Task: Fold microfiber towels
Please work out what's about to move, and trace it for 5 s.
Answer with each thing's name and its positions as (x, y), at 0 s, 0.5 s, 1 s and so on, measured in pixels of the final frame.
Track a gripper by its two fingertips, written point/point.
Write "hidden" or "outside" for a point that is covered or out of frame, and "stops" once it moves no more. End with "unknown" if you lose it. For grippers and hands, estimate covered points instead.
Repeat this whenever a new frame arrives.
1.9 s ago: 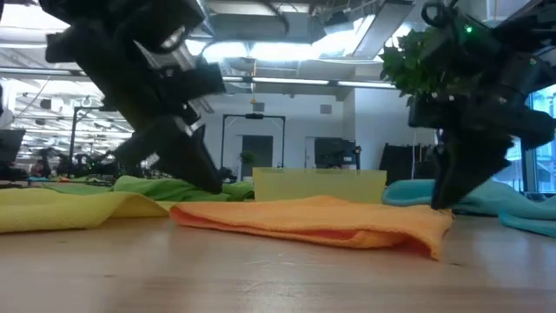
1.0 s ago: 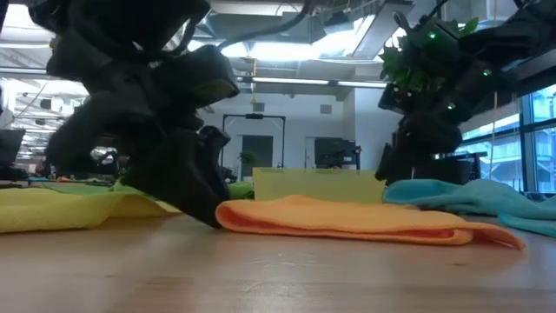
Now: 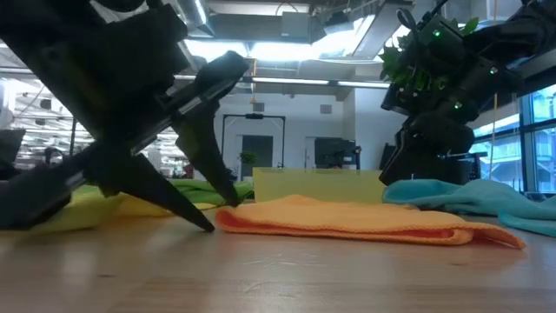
orange microfiber towel: (358, 221) (365, 221) (374, 221) (371, 205) (372, 188) (379, 185) (379, 188) (370, 189) (369, 181) (370, 169) (371, 169)
robot's left gripper: (235, 207)/(214, 228) (248, 211)/(229, 231) (253, 213)/(252, 214) (303, 162)/(302, 162) (316, 124)/(316, 124) (319, 131)/(319, 131) (318, 131)/(318, 131) (320, 129)/(320, 129) (321, 119)/(321, 119) (321, 90)/(321, 90) (322, 90)/(322, 90)
robot's right gripper: (384, 181)/(382, 180) (388, 170)/(383, 172) (467, 163)/(441, 167) (509, 121)/(445, 132) (476, 138)/(418, 146) outside/(442, 141) (542, 173)/(451, 165) outside/(471, 200) outside/(489, 209) outside/(483, 185) (525, 145)/(452, 138)

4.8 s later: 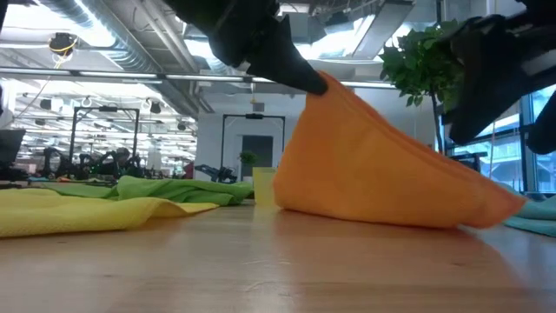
orange microfiber towel: (370, 169) (372, 169) (374, 169) (375, 169) (379, 159) (377, 157) (348, 183) (331, 199) (329, 202) stops
robot's left gripper: (322, 90)/(322, 90) (322, 92)/(322, 92) (322, 92)/(322, 92) (320, 94)/(320, 94) (275, 74)/(275, 74) (267, 90)/(267, 90) (273, 133)/(273, 133) (265, 164)/(265, 164) (266, 167)/(266, 168) (265, 151)/(266, 154) (278, 121)/(279, 121)
robot's right gripper: (538, 144)/(459, 138) (491, 149)/(451, 139) (497, 204)/(461, 191) (479, 197)/(477, 196) outside (523, 125)/(522, 125) (436, 168)/(436, 168) (398, 187)/(398, 187) (394, 189)/(394, 189) (403, 184)/(402, 179) (404, 148)/(400, 146)

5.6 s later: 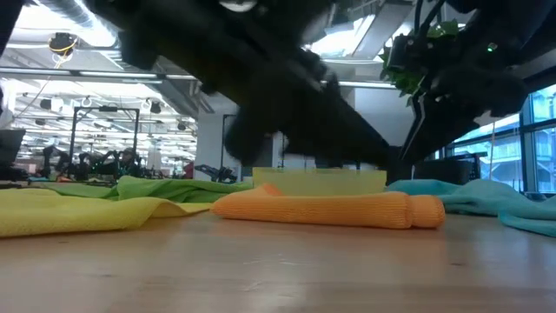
orange microfiber towel: (328, 208) (328, 208) (324, 206) (357, 217) (322, 203) (303, 190) (293, 180) (283, 171) (282, 166) (315, 158) (360, 172)
robot's left gripper: (384, 150)/(388, 164) (400, 196)/(406, 229) (392, 221)/(394, 231) (420, 272)/(420, 272) (310, 216)/(310, 216) (267, 128)/(267, 128) (275, 106)/(275, 106) (273, 101)/(273, 101) (274, 100)/(274, 100) (318, 105)/(318, 105) (322, 141)/(322, 141)
robot's right gripper: (406, 162)/(404, 158) (406, 162)/(403, 158) (405, 161)/(402, 158) (436, 161)/(426, 156) (471, 153)/(442, 147) (463, 204)/(410, 179) (399, 257)/(335, 197) (383, 262)/(348, 213) (379, 239)/(370, 225) (404, 177)/(404, 176) (450, 160)/(450, 160)

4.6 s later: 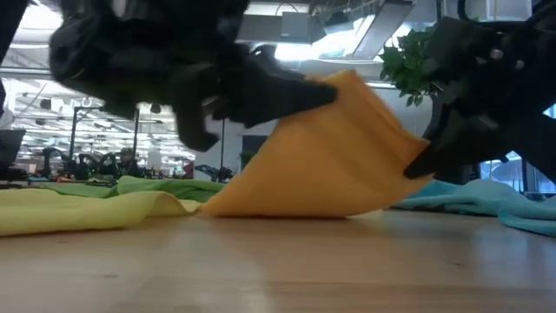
orange microfiber towel: (323, 156) (369, 176) (346, 184) (309, 207) (308, 184) (338, 172) (349, 169) (344, 158) (360, 175) (376, 192) (384, 200)
robot's left gripper: (336, 92)/(336, 92) (299, 156)/(299, 156) (203, 191)/(203, 191) (163, 203)/(163, 203) (164, 179)/(164, 179) (139, 167)/(139, 167) (210, 110)/(210, 110) (130, 88)/(130, 88) (255, 116)/(255, 116) (268, 158)/(268, 158) (274, 153)/(268, 147)
robot's right gripper: (409, 172)/(408, 172) (453, 165)/(453, 165) (440, 180)/(440, 180) (406, 234)/(405, 234) (404, 176)/(404, 176) outside (475, 186)/(474, 187) (538, 59)/(537, 60) (395, 169)/(395, 169) (430, 191)/(430, 192) (448, 176)/(448, 177)

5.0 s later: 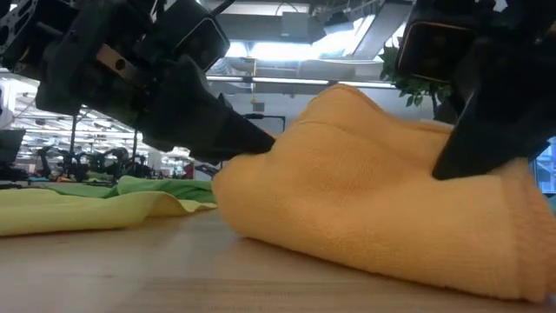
orange microfiber towel: (384, 200) (375, 212) (361, 207) (367, 215) (376, 217) (379, 215) (383, 214) (384, 214) (365, 211) (348, 209) (339, 209)
robot's left gripper: (274, 153)/(268, 147) (282, 110)/(276, 102) (258, 143)/(242, 138) (295, 171)/(292, 172) (290, 185)/(287, 188) (290, 161)/(290, 166) (299, 77)/(294, 79) (293, 109)/(286, 112) (294, 120)/(285, 127) (321, 161)/(308, 181) (300, 187)/(273, 229)
robot's right gripper: (448, 176)/(448, 177) (443, 222)/(443, 222) (421, 217)/(418, 220) (435, 227)/(421, 227) (448, 212)/(420, 197) (441, 146)/(422, 133) (416, 126)/(393, 116) (385, 203)/(384, 199) (380, 235)/(380, 235) (368, 244)/(368, 244) (361, 246)/(361, 246)

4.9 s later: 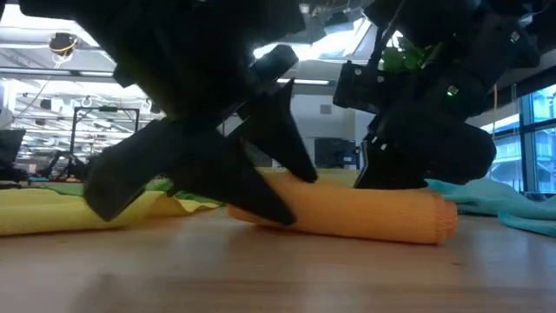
orange microfiber towel: (341, 209) (332, 210) (335, 207) (337, 209) (335, 206) (336, 198) (342, 197) (336, 190) (346, 179) (327, 148) (307, 120)
robot's left gripper: (308, 180)/(285, 219) (301, 200)/(277, 247) (299, 209)/(281, 243) (292, 247)/(291, 248) (301, 214)/(301, 214) (316, 207)/(316, 207) (320, 204)/(320, 204) (308, 180)/(305, 183) (276, 122)/(259, 134) (274, 83)/(266, 96) (261, 63)/(255, 74)
robot's right gripper: (363, 246)/(363, 245) (354, 248)/(354, 248) (354, 248)/(354, 248) (364, 210)/(364, 210) (415, 131)/(395, 135) (407, 172)/(377, 154) (410, 229)/(384, 192) (396, 216)/(394, 213) (397, 183)/(396, 182) (364, 128)/(364, 128) (331, 92)/(331, 92)

